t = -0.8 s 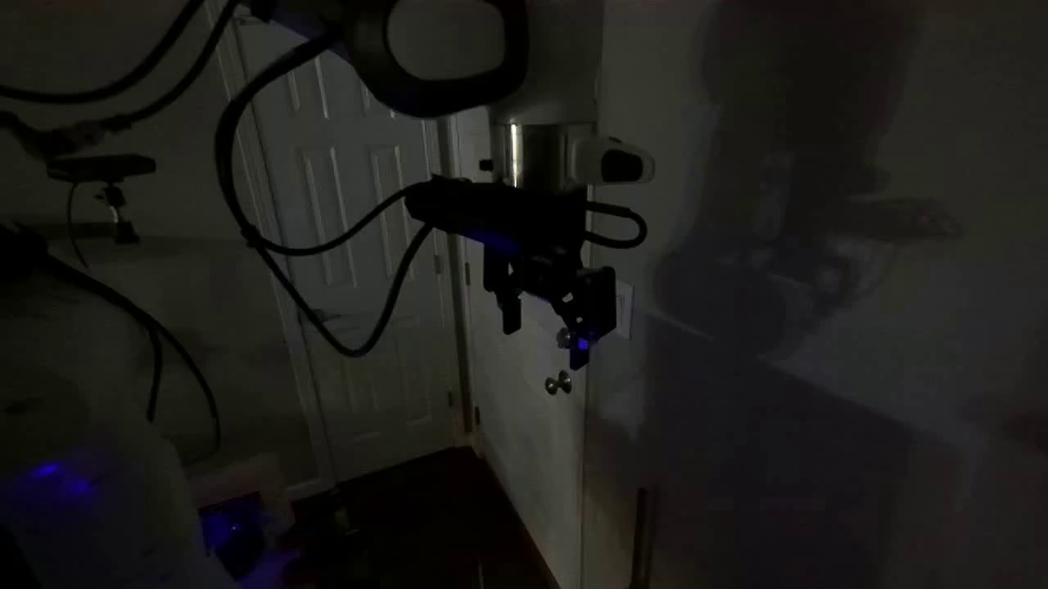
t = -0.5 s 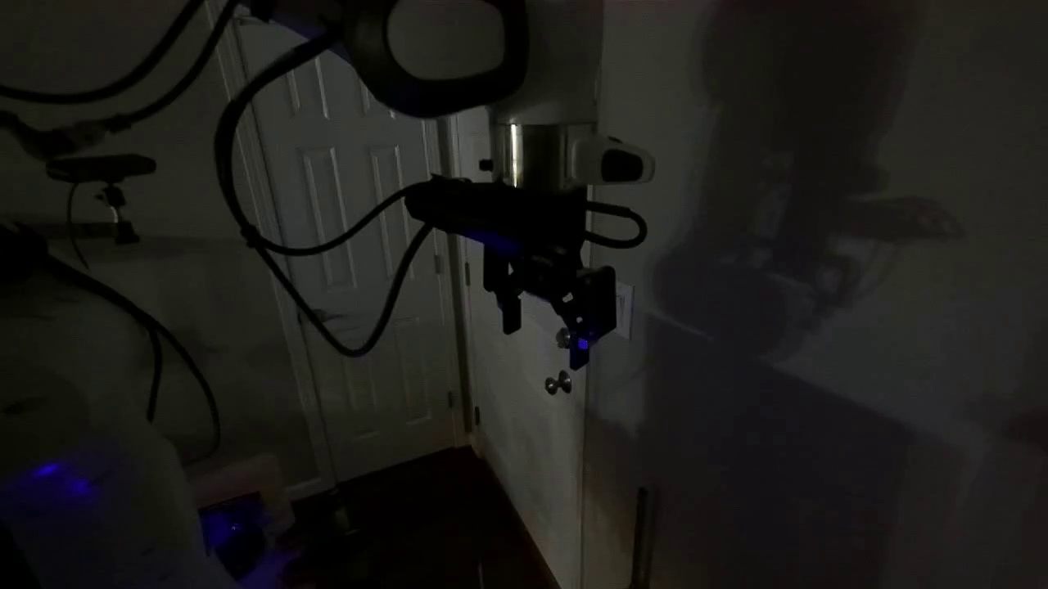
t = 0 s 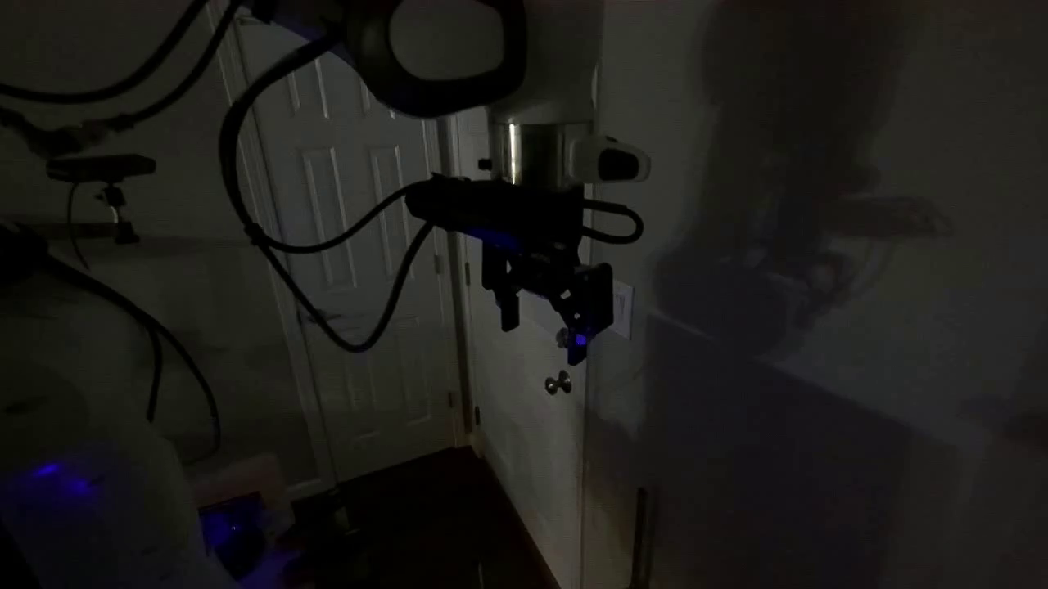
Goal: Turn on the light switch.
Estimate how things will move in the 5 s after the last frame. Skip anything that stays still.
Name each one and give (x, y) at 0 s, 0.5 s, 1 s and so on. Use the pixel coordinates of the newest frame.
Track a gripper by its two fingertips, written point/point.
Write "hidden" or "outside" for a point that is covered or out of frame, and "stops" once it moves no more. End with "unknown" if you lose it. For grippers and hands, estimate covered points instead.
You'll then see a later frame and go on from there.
gripper: (574, 361)/(514, 331) (557, 333)/(503, 314) (559, 315)/(510, 302) (576, 314)/(530, 304) (579, 316)/(538, 311) (578, 313)/(541, 309) (590, 311)/(556, 307) (595, 312)/(563, 307) (592, 315)/(568, 311) (583, 312)/(577, 311) (576, 312)/(576, 312)

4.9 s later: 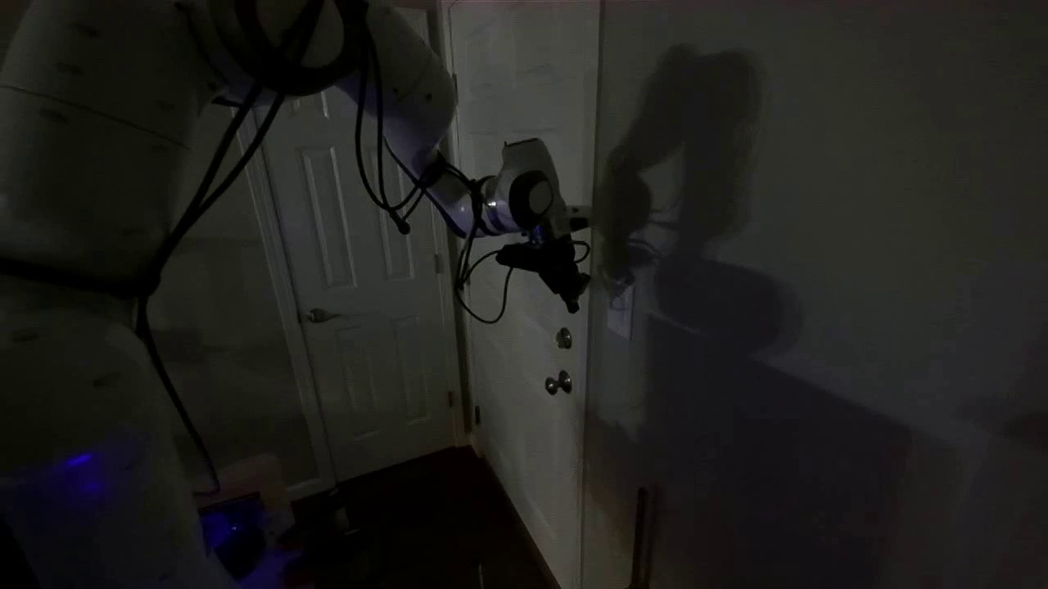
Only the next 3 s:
gripper: (575, 311)/(575, 311) (596, 311)/(596, 311) (606, 310)/(606, 310) stops

